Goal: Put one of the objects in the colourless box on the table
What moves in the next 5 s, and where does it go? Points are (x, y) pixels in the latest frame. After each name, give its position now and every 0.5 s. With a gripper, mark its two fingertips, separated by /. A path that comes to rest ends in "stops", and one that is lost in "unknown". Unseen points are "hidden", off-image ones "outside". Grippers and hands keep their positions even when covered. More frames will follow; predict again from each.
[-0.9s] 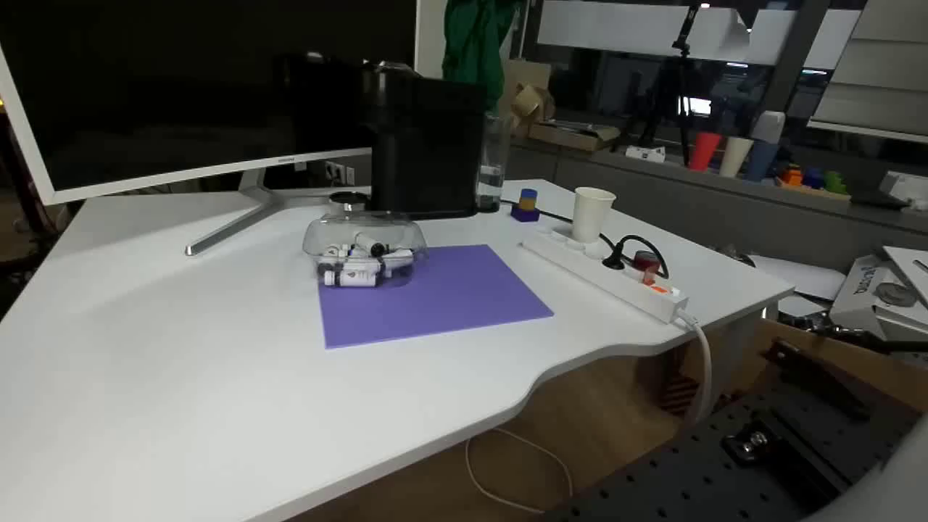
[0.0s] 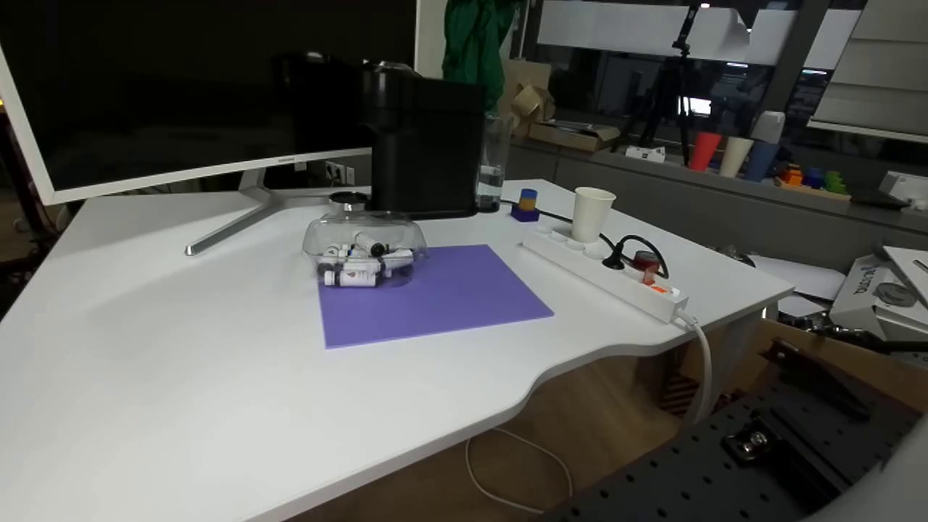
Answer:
black two-finger gripper: outside outside (431, 73)/(499, 65) (391, 100)/(465, 97) (388, 149)/(452, 143) (384, 193)/(438, 181) (370, 216)/(420, 203) (355, 234)/(402, 221) (348, 243)/(391, 233) (352, 247)/(380, 240) (366, 239)/(383, 233)

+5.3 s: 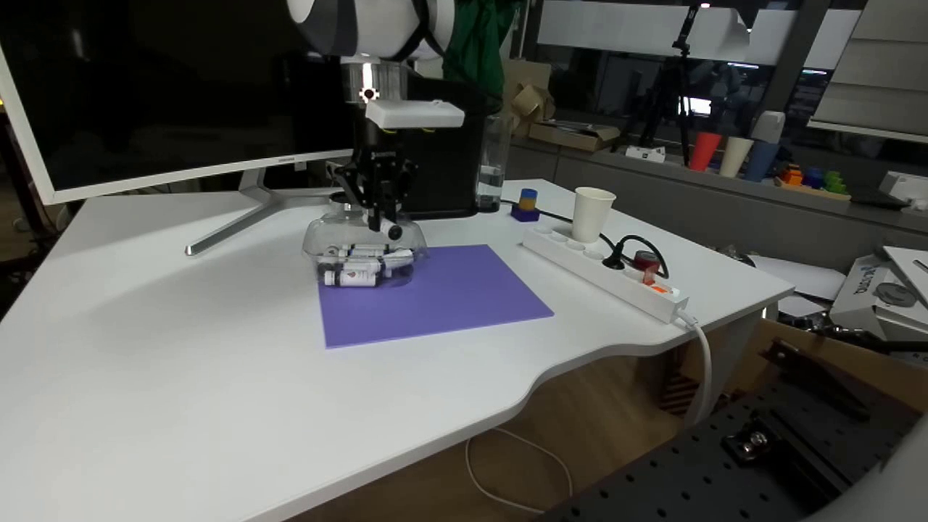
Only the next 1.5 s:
small white bottle with black cap: (386, 226) (425, 245) (463, 265) (494, 280)
black two-finger gripper: (374, 231)/(392, 223) (413, 246)/(433, 240) (453, 262)/(474, 256) (484, 274)/(508, 270)

